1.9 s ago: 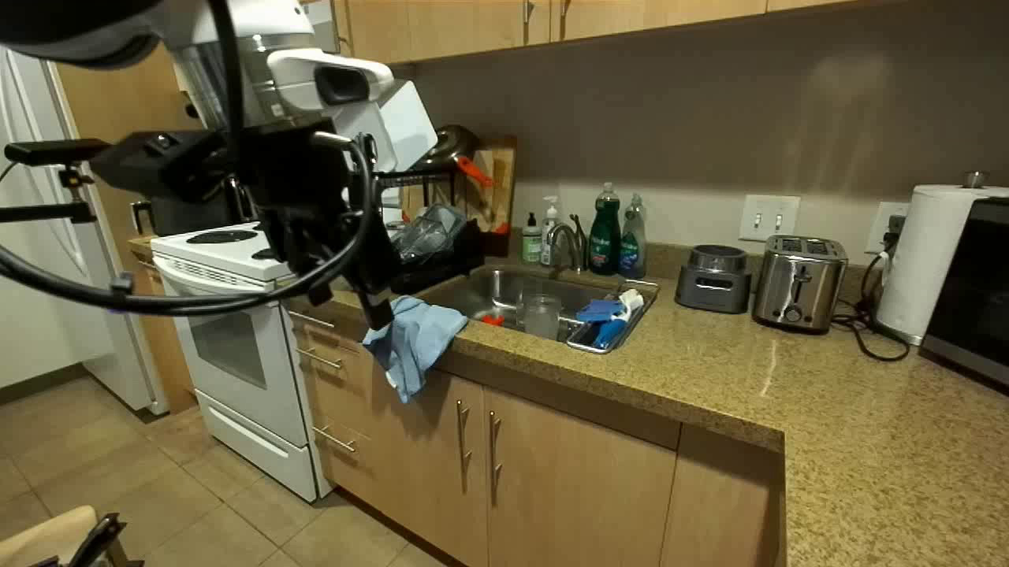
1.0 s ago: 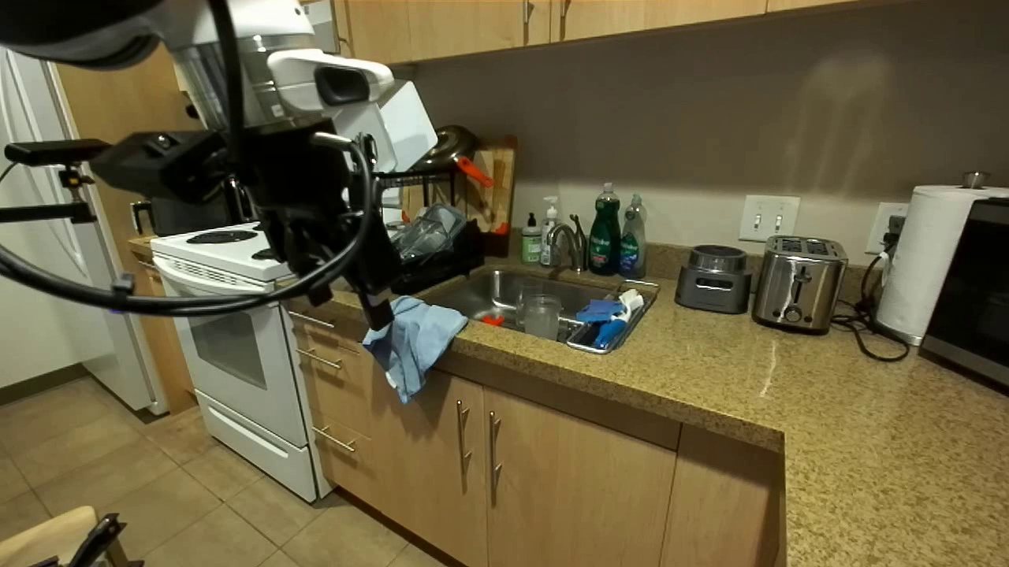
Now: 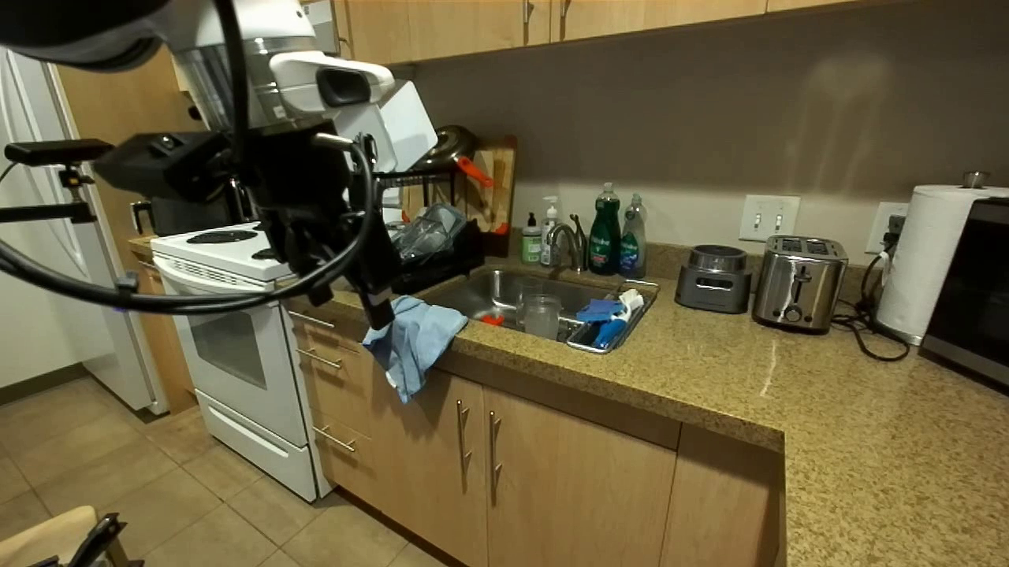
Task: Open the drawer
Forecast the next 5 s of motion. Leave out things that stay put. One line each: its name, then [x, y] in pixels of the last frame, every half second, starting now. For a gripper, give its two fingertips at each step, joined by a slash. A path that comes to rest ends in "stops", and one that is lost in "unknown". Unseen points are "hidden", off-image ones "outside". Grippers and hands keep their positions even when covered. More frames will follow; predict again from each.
gripper: [381, 325]/[327, 305] [432, 325]/[382, 312] [484, 349]/[440, 333] [491, 399]/[449, 377] [484, 472]/[431, 455] [505, 546]/[440, 542] [563, 550]/[496, 564] [650, 508]/[585, 537] [696, 500]/[638, 540] [710, 515]/outside [722, 544]/outside

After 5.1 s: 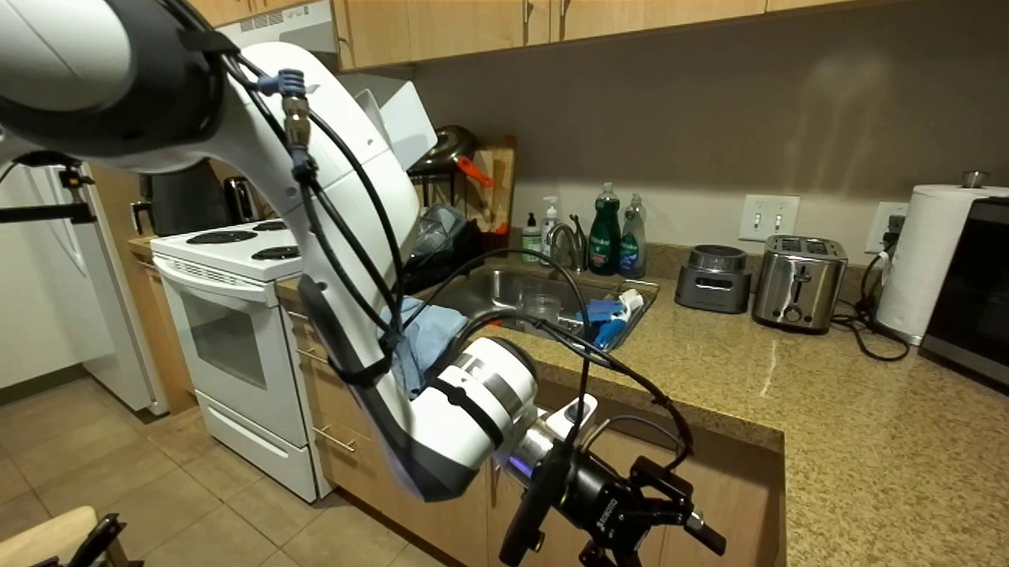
gripper: [722, 549]/outside outside outside outside outside outside outside outside outside outside outside

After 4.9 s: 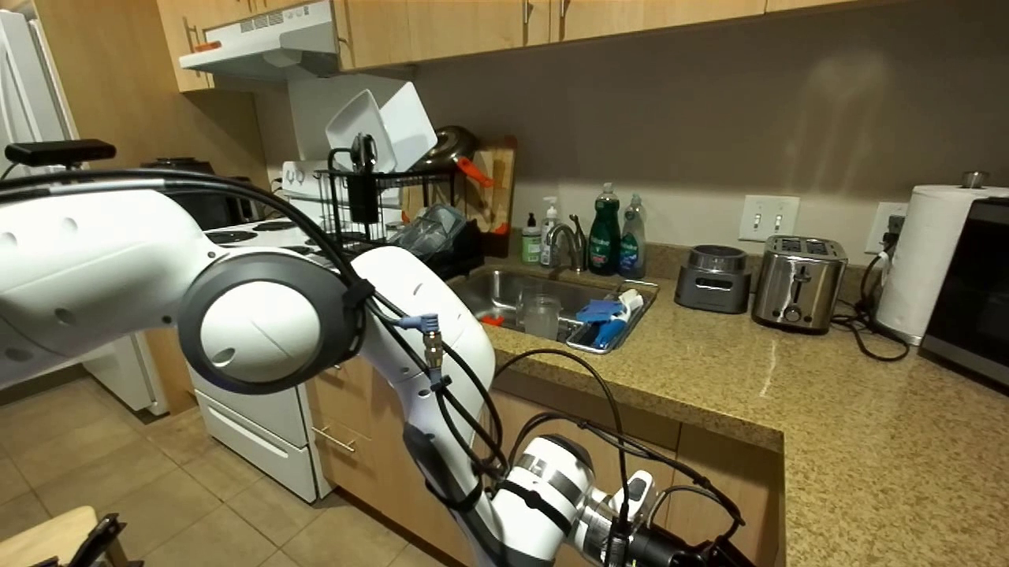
wooden cutlery drawer: hidden hidden [747, 532] [706, 526] [674, 522] [658, 519] [646, 517] [640, 515] stops
gripper: outside outside outside [631, 554]/[630, 565] [577, 539]/outside [546, 515]/outside [522, 505]/[527, 558] [500, 502]/[502, 555] [489, 500]/[476, 548] [507, 488]/[477, 534] [521, 479]/[477, 522]

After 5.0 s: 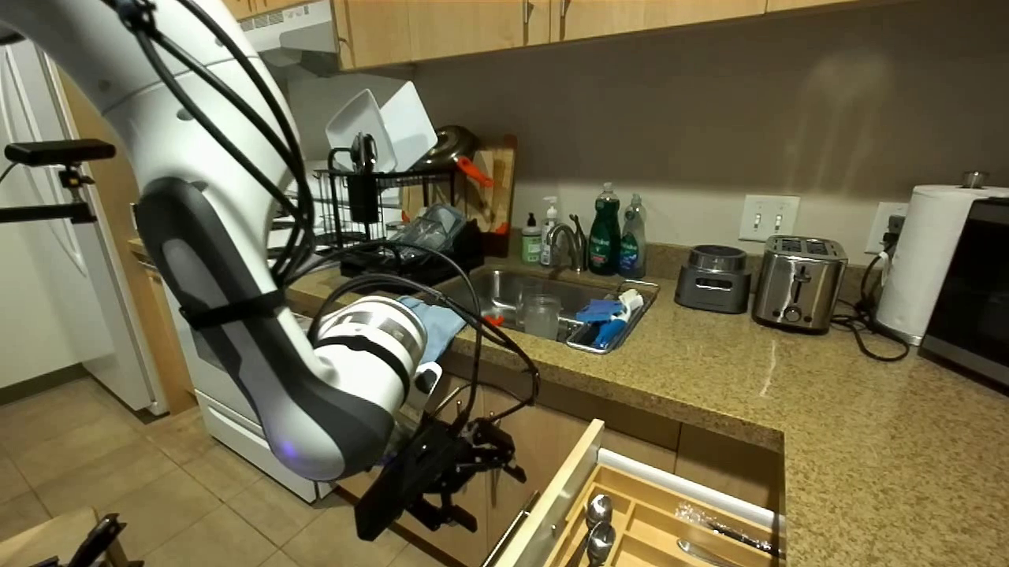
wooden cutlery drawer: [638, 515] [638, 515] [639, 515] [640, 516] [632, 515] [610, 510] stops
gripper: [521, 479]/[477, 522] [518, 472]/[469, 513] [555, 479]/[501, 517] [576, 535]/[515, 555] [555, 544]/[493, 556] [528, 535]/[465, 538] [529, 519]/[466, 518] [529, 497]/[467, 500] [508, 502]/[446, 500] [493, 501]/[433, 494] [489, 507]/[431, 496]

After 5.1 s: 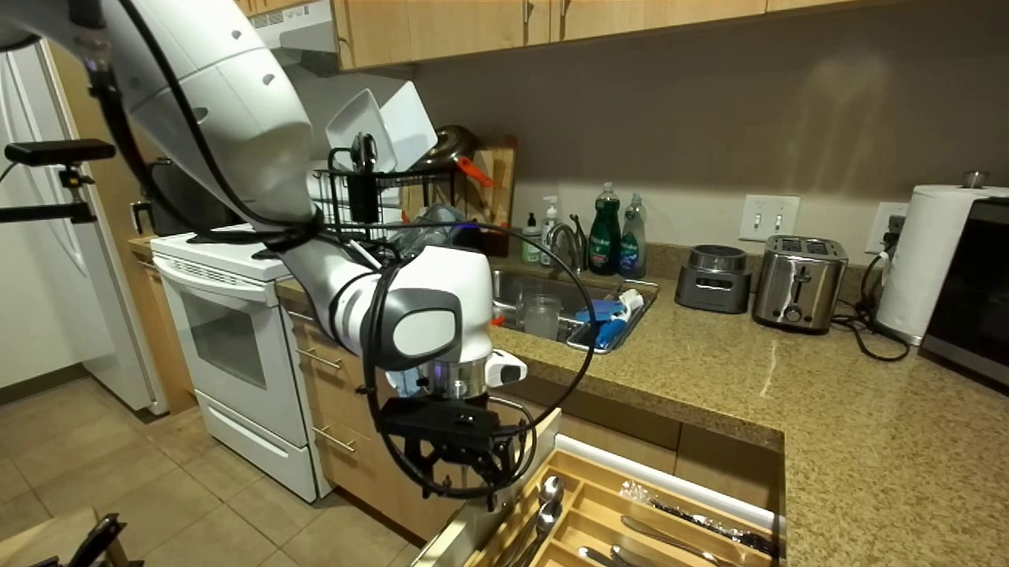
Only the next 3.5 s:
gripper: [489, 508]/[430, 496] [486, 511]/[429, 497] [475, 509]/[417, 496] [490, 504]/[431, 500] [529, 494]/[465, 496] [535, 469]/[467, 477] [520, 452]/[447, 462] [501, 438]/[425, 450]

